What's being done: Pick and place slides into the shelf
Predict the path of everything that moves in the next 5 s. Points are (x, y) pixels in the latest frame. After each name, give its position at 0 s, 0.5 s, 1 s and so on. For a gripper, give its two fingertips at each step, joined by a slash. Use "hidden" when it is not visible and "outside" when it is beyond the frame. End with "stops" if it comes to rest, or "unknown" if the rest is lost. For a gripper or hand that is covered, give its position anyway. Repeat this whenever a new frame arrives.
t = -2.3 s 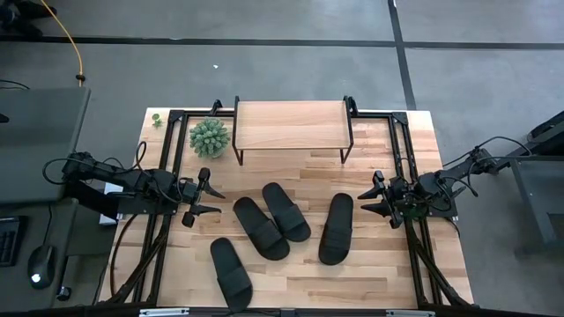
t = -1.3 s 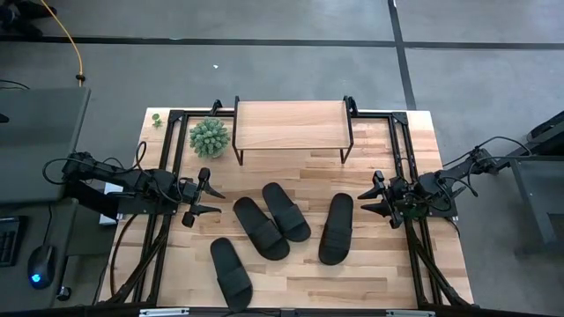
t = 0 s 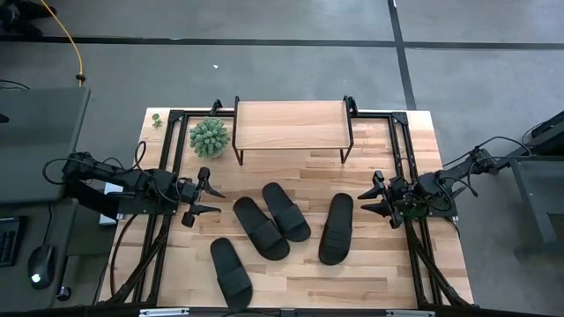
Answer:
robot's left gripper: (225, 200)/(221, 210) (224, 199)/(221, 210) (223, 192)/(219, 202) (216, 173)/(214, 184) (211, 160)/(209, 169) (209, 159)/(207, 169) (207, 158)/(206, 168) (207, 155)/(206, 165) (207, 154)/(206, 163) stops
robot's right gripper: (360, 207)/(357, 199) (360, 207)/(357, 199) (362, 204)/(359, 196) (360, 194)/(359, 186) (369, 182)/(368, 173) (357, 181)/(357, 170) (342, 174)/(343, 162) (328, 179)/(329, 169) (322, 199)/(322, 190) (320, 201)/(321, 192) (315, 202)/(316, 193)

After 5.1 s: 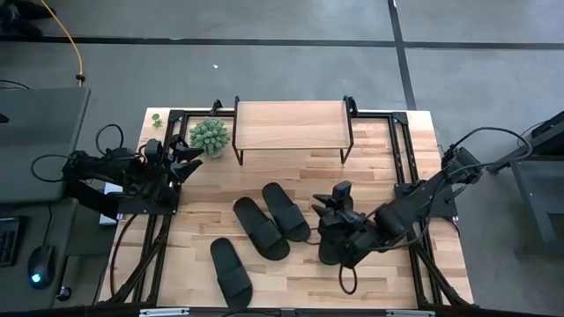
robot's left gripper: (205, 152)/(204, 161) (218, 163)/(215, 173) (223, 170)/(220, 180) stops
robot's right gripper: (311, 205)/(312, 197) (293, 223)/(294, 215) (285, 236)/(286, 228) (284, 242)/(285, 234) (282, 249)/(282, 241) (275, 254)/(275, 246) (274, 248)/(274, 240) (275, 246)/(274, 239) (272, 238)/(272, 231) (271, 233)/(271, 225) (270, 232)/(271, 229)

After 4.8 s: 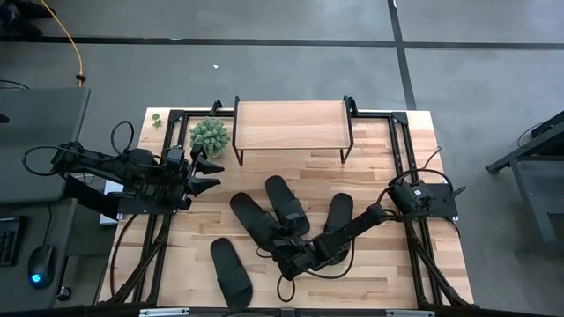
black slide sandal: (257, 224) (257, 223) (256, 223) (257, 219) (258, 214) (256, 214) (254, 215) (252, 216) (237, 213) (220, 210) (217, 210)
robot's left gripper: (224, 171)/(221, 181) (224, 171)/(221, 181) (224, 171)/(221, 182) (224, 171)/(222, 182) (221, 171)/(219, 183) (215, 172)/(213, 184) (217, 176)/(215, 188) (217, 174)/(214, 192) (217, 186)/(211, 203) (221, 195)/(213, 212) (216, 199)/(206, 216)
robot's right gripper: (270, 232)/(271, 226) (270, 232)/(270, 231) (266, 232)/(266, 232) (266, 227)/(266, 227) (268, 208)/(268, 208) (272, 201)/(272, 201) (279, 198)/(279, 198) (281, 202)/(281, 202) (267, 197)/(267, 197) (249, 197)/(249, 197) (244, 197)/(244, 197)

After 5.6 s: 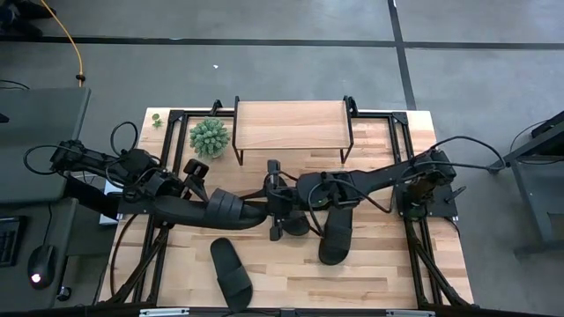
black slide sandal: (211, 210) (208, 210) (209, 210) (216, 204) (227, 192) (236, 177) (236, 172) (244, 172) (256, 176) (261, 177) (262, 178)
robot's left gripper: (210, 203)/(200, 220) (208, 206)/(201, 217) (207, 208)/(202, 217) (214, 204)/(210, 212) (223, 193)/(220, 202) (231, 176)/(231, 183) (232, 170)/(232, 177) (242, 173)/(242, 180) (257, 174)/(257, 181) (258, 178)/(259, 184) (258, 180)/(258, 186)
robot's right gripper: (239, 199)/(239, 199) (238, 200)/(238, 200) (238, 201)/(238, 201) (242, 198)/(243, 186) (258, 185)/(261, 173) (268, 184)/(272, 172) (265, 194)/(270, 176) (261, 197)/(265, 179) (259, 202)/(262, 184) (257, 203)/(259, 186) (251, 205)/(253, 187)

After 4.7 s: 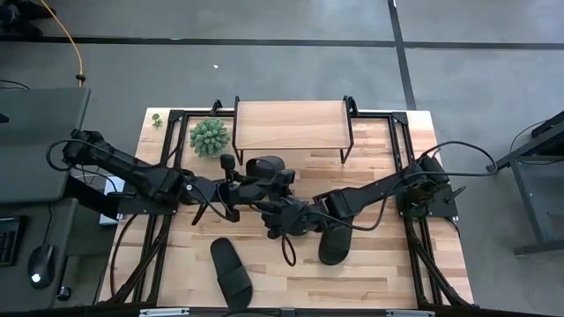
black slide sandal: (262, 178) (262, 178) (263, 180) (263, 182) (267, 180) (273, 170) (281, 154) (300, 133) (321, 124) (328, 127) (328, 126)
robot's left gripper: (258, 180)/(258, 187) (258, 180)/(258, 187) (258, 181)/(259, 188) (258, 181)/(259, 191) (253, 173)/(255, 191) (242, 173)/(243, 192) stops
robot's right gripper: (255, 202)/(257, 185) (250, 204)/(252, 187) (248, 199)/(249, 191) (247, 201)/(248, 197) (249, 194)/(250, 191) (261, 187)/(261, 184) (271, 170)/(270, 167) (287, 144)/(287, 141) (325, 131)/(325, 128) (326, 142)/(326, 139) (326, 145)/(326, 142)

